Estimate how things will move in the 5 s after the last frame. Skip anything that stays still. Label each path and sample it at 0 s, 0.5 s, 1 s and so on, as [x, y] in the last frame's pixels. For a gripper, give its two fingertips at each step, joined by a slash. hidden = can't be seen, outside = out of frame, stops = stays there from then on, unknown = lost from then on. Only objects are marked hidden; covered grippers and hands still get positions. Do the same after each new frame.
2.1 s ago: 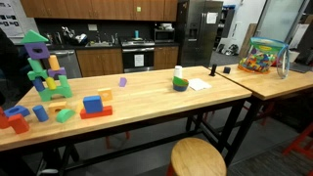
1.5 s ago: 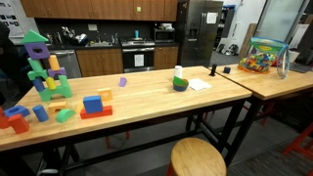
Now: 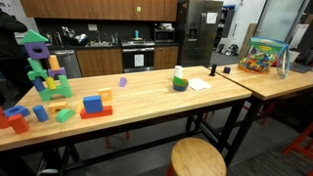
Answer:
gripper: outside outside outside outside outside outside outside outside [14, 91]/[0, 88] [33, 88]/[24, 82] [43, 97]/[39, 86]

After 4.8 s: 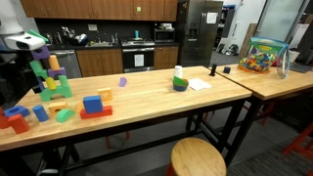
gripper: [39, 93]/[33, 84] [46, 98]/[45, 86] [46, 98]/[45, 86] [46, 98]/[45, 86] [46, 98]/[45, 86] [46, 98]/[45, 86] [46, 98]/[45, 86] [46, 98]/[45, 86] [48, 96]/[47, 84] [64, 91]/[63, 81] [76, 90]/[76, 81]

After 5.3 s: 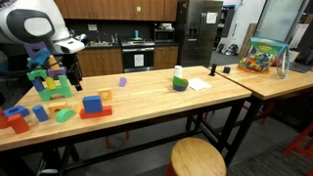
gripper: [80, 90]/[80, 82] [87, 94]/[88, 85] [86, 94]/[85, 85] [81, 92]/[80, 83] [87, 96]/[87, 86] [89, 99]/[89, 90] [88, 104]/[89, 95] [88, 106]/[89, 96] [90, 106]/[91, 97] [91, 105]/[91, 101] [91, 104]/[91, 100]

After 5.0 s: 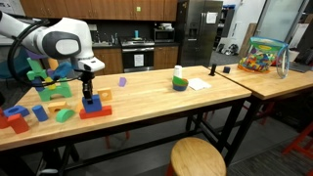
blue rectangular block: [92, 104] [86, 92] [82, 87] [81, 87] [83, 90] stops
gripper: [91, 104]/[91, 100] [86, 92]/[84, 89] [81, 86]/[78, 84] [81, 87]/[78, 85] [85, 88]/[80, 88] stops

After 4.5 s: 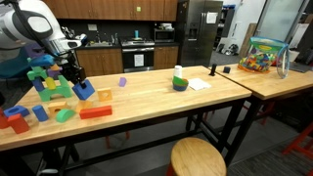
blue rectangular block: [84, 90] [84, 90] [84, 90] [84, 90] [82, 93] [78, 98] [76, 100] [71, 100] [62, 101] [57, 100] [58, 99]
gripper: [85, 88]/[80, 88] [85, 88]/[80, 88] [85, 88]/[80, 88] [85, 88]/[80, 88] [84, 90]/[79, 90] [79, 97]/[72, 98] [79, 98]/[72, 99] [76, 97]/[69, 98] [62, 100]/[56, 99] [59, 98]/[54, 96] [59, 98]/[54, 96]

